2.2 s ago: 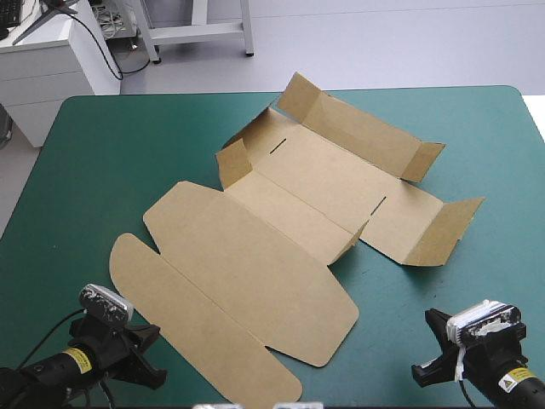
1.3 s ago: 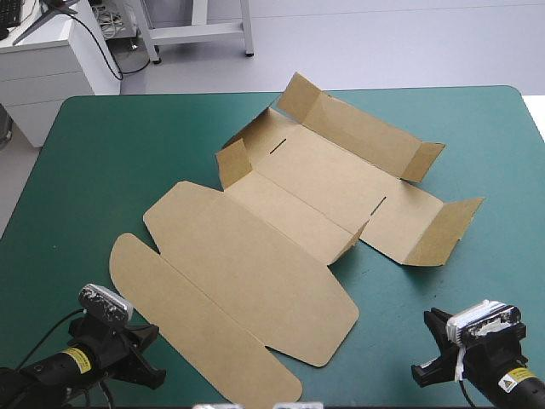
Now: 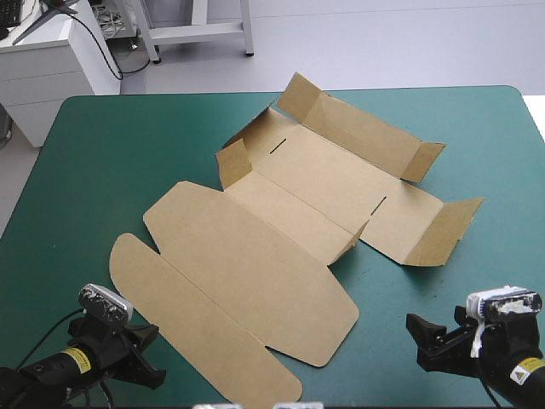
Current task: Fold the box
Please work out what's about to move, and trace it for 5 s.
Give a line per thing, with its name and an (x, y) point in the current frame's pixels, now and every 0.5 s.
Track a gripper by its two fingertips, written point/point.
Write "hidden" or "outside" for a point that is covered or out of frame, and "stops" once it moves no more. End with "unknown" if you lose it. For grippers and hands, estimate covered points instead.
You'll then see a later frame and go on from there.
brown cardboard box: (284, 239) (284, 239) (284, 239) (284, 239) (284, 239) (281, 235) (292, 240) (302, 241) (302, 244) (298, 253) (299, 256)
right gripper: (409, 317)/(457, 308) (374, 278)/(381, 274) (353, 231)/(373, 235) (338, 225)/(362, 246) (340, 235)/(354, 246) (346, 236)/(352, 241) (361, 227)/(365, 229) (372, 214)/(376, 215) (359, 209)/(363, 207) (332, 202)/(335, 198) (314, 189)/(315, 182)

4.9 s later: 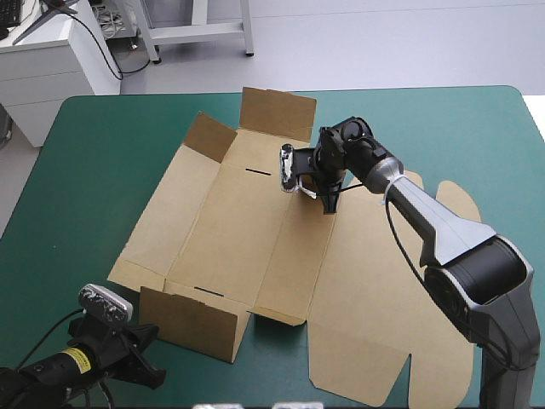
left gripper: (158, 328)/(165, 373) (158, 328)/(165, 373) (158, 328)/(165, 373) (156, 325)/(162, 372) (153, 299)/(155, 347) (168, 246)/(182, 272) (164, 218)/(174, 237) (133, 205)/(130, 215) (99, 200)/(97, 207) (107, 218)/(99, 225) (125, 235)/(100, 248)
right gripper: (316, 189)/(318, 184) (308, 190)/(309, 177) (300, 190)/(300, 170) (298, 194)/(298, 161) (324, 199)/(334, 157) (348, 189)/(384, 154) (393, 261)/(423, 216) (437, 332)/(450, 284) (457, 378)/(462, 317) (446, 389)/(452, 333) (446, 389)/(452, 333)

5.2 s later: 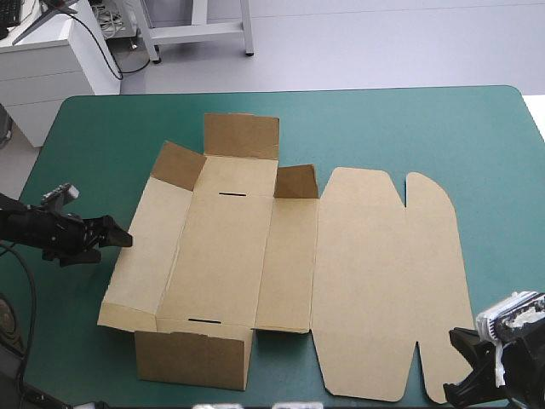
brown cardboard box: (295, 262) (296, 262) (297, 262) (297, 262) (307, 267) (322, 276) (337, 285) (323, 292) (302, 296) stops
left gripper: (132, 241)/(100, 257) (151, 262)/(128, 274) (153, 276)/(148, 280) (157, 261)/(153, 265) (177, 240)/(174, 245) (207, 217)/(205, 222) (236, 193)/(235, 198) (252, 182)/(251, 188) (258, 181)/(257, 187) (256, 189)/(255, 195) (256, 189)/(255, 195)
right gripper: (446, 389)/(452, 333) (446, 391)/(452, 333) (447, 392)/(452, 333) (453, 386)/(462, 327) (460, 382)/(471, 322) (468, 379)/(479, 316) (476, 376)/(488, 310) (479, 371)/(492, 306) (474, 360)/(488, 302) (444, 316)/(451, 280) (423, 210)/(427, 181)

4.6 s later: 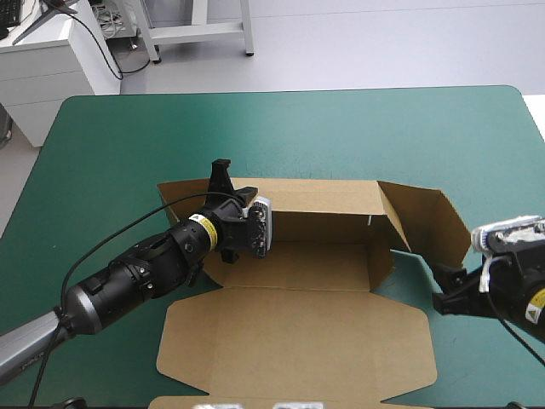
right gripper: (434, 298)/(435, 268) (419, 189)/(423, 161) (393, 143)/(394, 117) (395, 143)/(399, 128) (394, 149)/(399, 143) (385, 169)/(390, 164) (395, 195)/(399, 191) (392, 232)/(395, 226) (389, 255)/(393, 249) (390, 269)/(393, 262) (371, 275)/(371, 269)

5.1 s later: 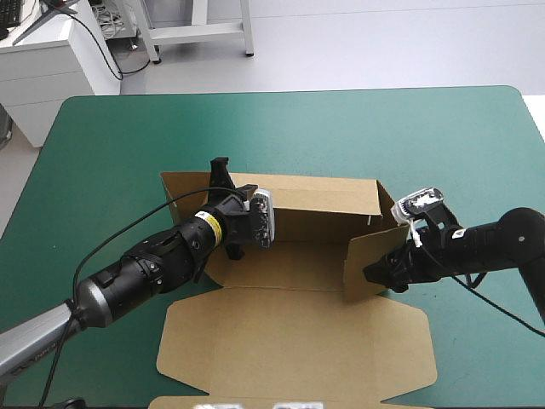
right gripper: (364, 275)/(364, 270) (356, 271)/(356, 265) (364, 212)/(380, 199) (373, 152)/(404, 131) (384, 105)/(422, 81) (403, 112)/(409, 104) (396, 150)/(399, 144) (400, 181)/(404, 177) (391, 207)/(394, 203) (380, 228)/(381, 222) (374, 238)/(374, 232)

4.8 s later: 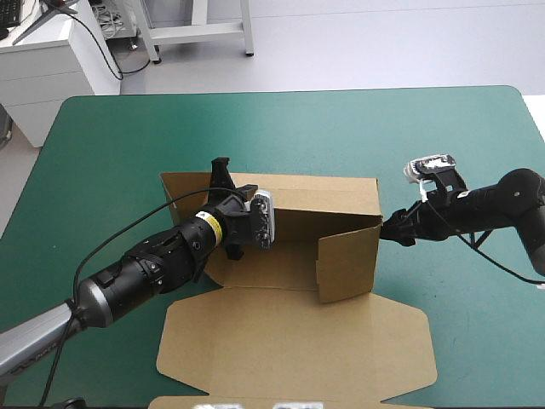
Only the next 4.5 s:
brown cardboard box: (293, 297) (292, 297) (292, 297) (291, 298) (289, 299) (289, 299) (290, 299) (301, 297) (331, 285) (347, 277)
left gripper: (257, 186)/(256, 192) (257, 185)/(256, 191) (256, 185)/(255, 191) (255, 186)/(254, 192) (252, 190)/(252, 196) (251, 194)/(251, 200) (251, 195)/(251, 201) (260, 198)/(260, 204) (279, 191)/(286, 217) (285, 184)/(299, 229)
right gripper: (379, 235)/(380, 229) (366, 242)/(366, 236) (354, 249)/(352, 243) (346, 253)/(343, 247) (347, 248)/(345, 242) (353, 241)/(352, 235) (362, 234)/(362, 229) (372, 225)/(373, 219) (390, 207)/(392, 202) (399, 199)/(402, 194)

